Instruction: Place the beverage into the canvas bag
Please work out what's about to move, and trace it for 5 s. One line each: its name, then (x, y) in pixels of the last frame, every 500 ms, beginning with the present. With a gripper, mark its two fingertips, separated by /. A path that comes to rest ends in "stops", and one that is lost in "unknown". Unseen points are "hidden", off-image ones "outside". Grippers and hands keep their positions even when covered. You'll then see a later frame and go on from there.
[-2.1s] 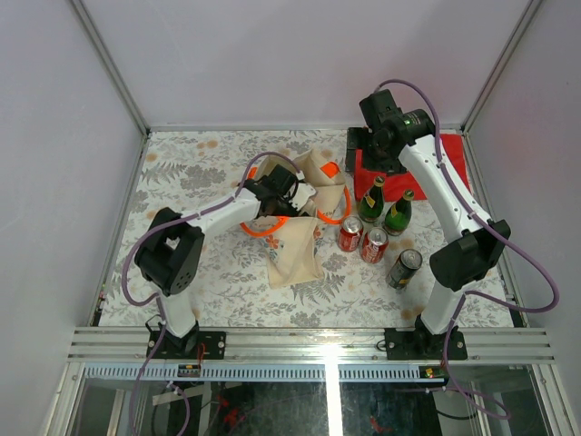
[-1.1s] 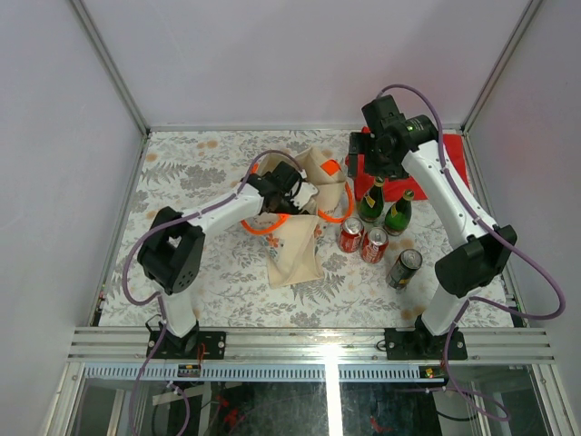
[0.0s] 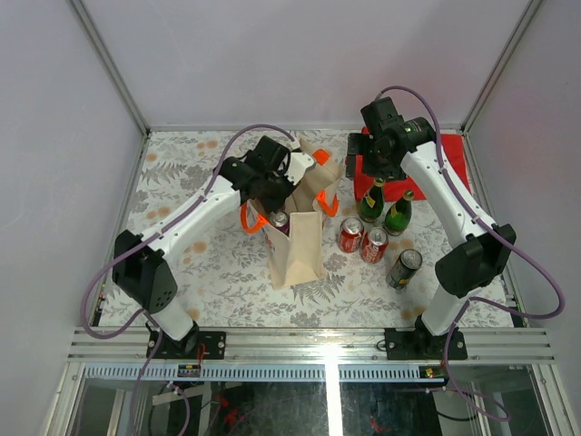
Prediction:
canvas bag with orange handles: (295, 214) (294, 214) (292, 215) (288, 216) (289, 215) (288, 218) (289, 221) (293, 229) (296, 231) (299, 230) (303, 231)
purple soda can: (280, 226) (280, 226) (280, 226) (279, 226) (280, 226) (281, 229) (283, 232) (287, 241) (288, 244) (288, 244) hidden
purple soda can: hidden hidden (273, 195) (273, 195) (273, 195) (275, 197) (276, 200) (280, 208) (282, 211) stops
robot's left gripper: (281, 205)/(282, 205) (296, 204)/(296, 204) (257, 184)/(257, 184) (243, 171)/(243, 171) (243, 171)/(243, 171) (244, 167)/(245, 167) (244, 168)/(245, 168) (247, 175)/(247, 175) (243, 140)/(257, 145) (235, 136)/(252, 142) (240, 149)/(256, 155)
robot's right gripper: (353, 177)/(386, 180) (338, 146)/(371, 147) (302, 177)/(327, 169) (314, 225)/(324, 220) (319, 238)/(327, 232) (317, 254)/(323, 248) (320, 263)/(323, 260) (329, 281)/(332, 278) (295, 235)/(313, 220) (296, 239)/(310, 228) (318, 274)/(324, 269)

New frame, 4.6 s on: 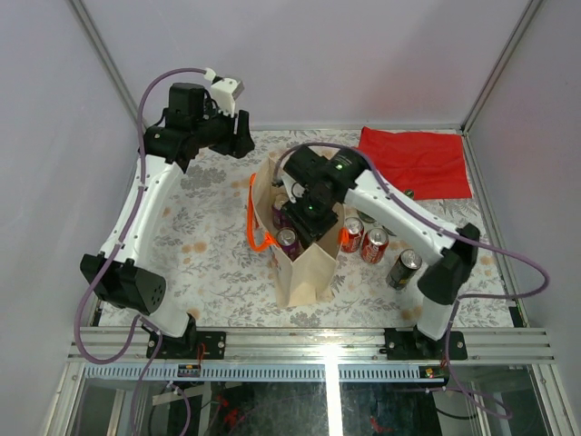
robot's left gripper: (235, 138)/(252, 145) (241, 151)/(256, 158) (241, 157)/(256, 163) (242, 153)/(257, 159) (242, 154)/(257, 160) (240, 149)/(256, 155) (252, 119)/(268, 129) (253, 138)/(269, 147) (251, 148)/(267, 158) stops
robot's right gripper: (304, 247)/(315, 239) (318, 285)/(324, 281) (318, 292)/(323, 288) (305, 263)/(319, 254) (296, 246)/(313, 235) (303, 209)/(324, 199) (351, 151)/(381, 149) (365, 147)/(389, 147) (375, 171)/(390, 171) (373, 185)/(387, 185) (374, 185)/(383, 186)

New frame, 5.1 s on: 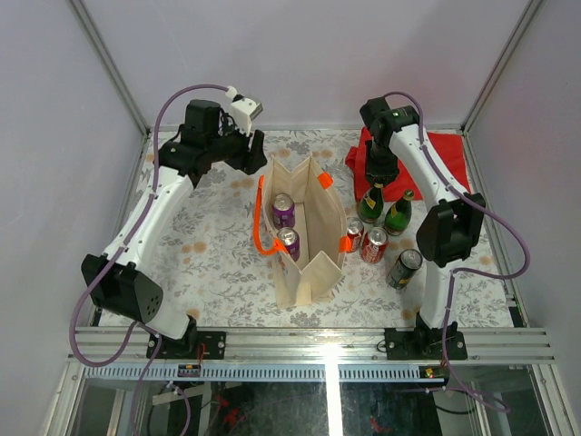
green glass bottle: (371, 201) (370, 200) (369, 186) (370, 176) (370, 180) (367, 194) (367, 201) stops
robot's left gripper: (251, 151)/(266, 160) (249, 154)/(264, 164) (248, 157)/(263, 167) (247, 159)/(262, 170) (246, 162)/(262, 172) (246, 163)/(261, 173) (245, 164)/(261, 175) (245, 165)/(260, 176) (244, 168)/(259, 178) stops
robot's right gripper: (374, 185)/(384, 186) (373, 184)/(383, 184) (373, 168)/(383, 169) (376, 157)/(387, 159) (376, 161)/(387, 162) (372, 178)/(382, 179) (370, 184)/(380, 185) (370, 187)/(380, 188) (362, 189)/(380, 190) (356, 198)/(377, 199) (356, 205)/(377, 207)

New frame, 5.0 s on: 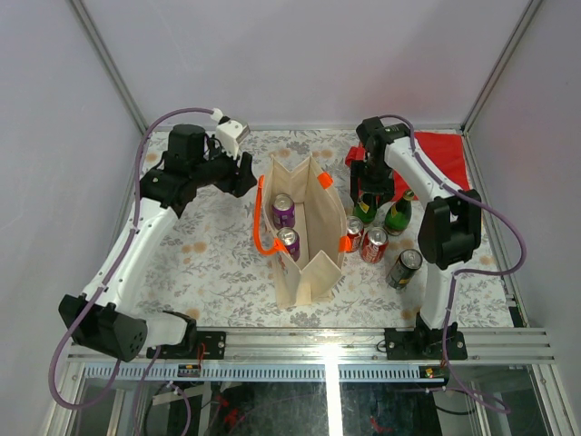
robot's left gripper: (242, 170)/(258, 181) (241, 172)/(257, 183) (241, 172)/(257, 183) (241, 173)/(256, 184) (240, 174)/(256, 185) (240, 176)/(256, 187) (240, 179)/(255, 190) stops
robot's right gripper: (356, 205)/(377, 206) (358, 190)/(382, 192) (374, 170)/(400, 172) (399, 178)/(423, 182) (374, 169)/(392, 172) (363, 179)/(381, 181) (362, 187)/(379, 189) (363, 191)/(376, 192) stops

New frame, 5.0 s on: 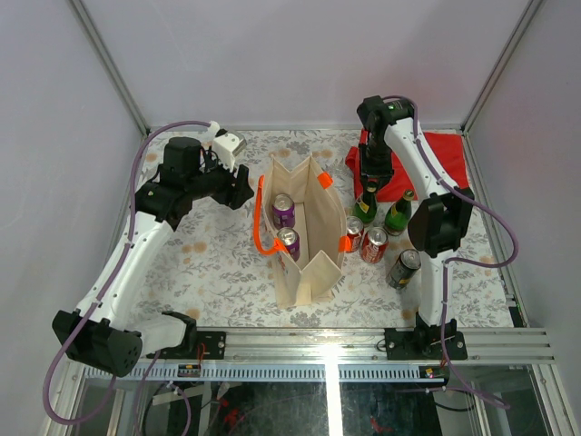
green glass bottle: (366, 204) (365, 192) (366, 181) (365, 177) (363, 176) (360, 172) (359, 163) (362, 163) (365, 165) stops
robot's left gripper: (239, 181)/(255, 193) (240, 182)/(255, 193) (240, 182)/(255, 194) (240, 183)/(255, 194) (256, 175)/(270, 189) (312, 163)/(326, 191) (335, 165)/(347, 193) (350, 149)/(364, 177) (361, 156)/(375, 184) (361, 160)/(372, 179) (362, 151)/(373, 171)
robot's right gripper: (365, 191)/(375, 191) (366, 177)/(376, 178) (368, 164)/(378, 165) (370, 158)/(380, 159) (367, 159)/(378, 161) (365, 155)/(376, 157) (365, 146)/(376, 148) (367, 147)/(377, 149) (369, 148)/(380, 151) (370, 149)/(380, 151) (374, 144)/(384, 146)

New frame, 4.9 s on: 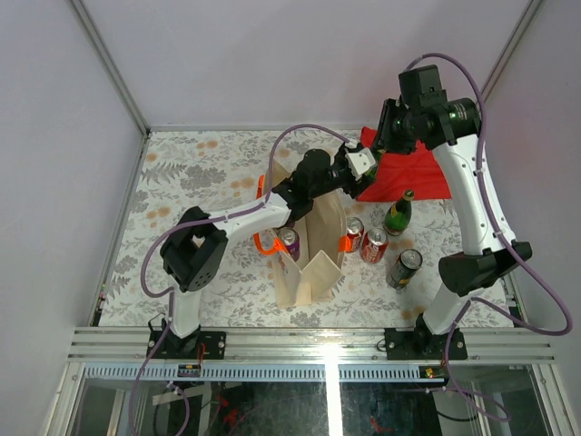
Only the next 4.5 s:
green glass bottle: (368, 166) (366, 167) (362, 167) (361, 167) (361, 168) (360, 170) (360, 171) (361, 177) (362, 183) (358, 185)
robot's left gripper: (361, 154)/(373, 174) (359, 151)/(371, 171) (355, 157)/(367, 177) (354, 158)/(367, 177) (354, 159)/(367, 178) (354, 162)/(366, 181) (353, 164)/(365, 183) (352, 158)/(369, 184) (344, 142)/(365, 171) (275, 118)/(307, 141)
robot's right gripper: (372, 146)/(383, 148) (373, 145)/(383, 147) (362, 146)/(376, 150) (358, 143)/(375, 148) (364, 148)/(377, 152) (366, 153)/(378, 156) (365, 153)/(375, 155) (368, 153)/(378, 155) (368, 158)/(378, 159) (360, 166)/(370, 167)

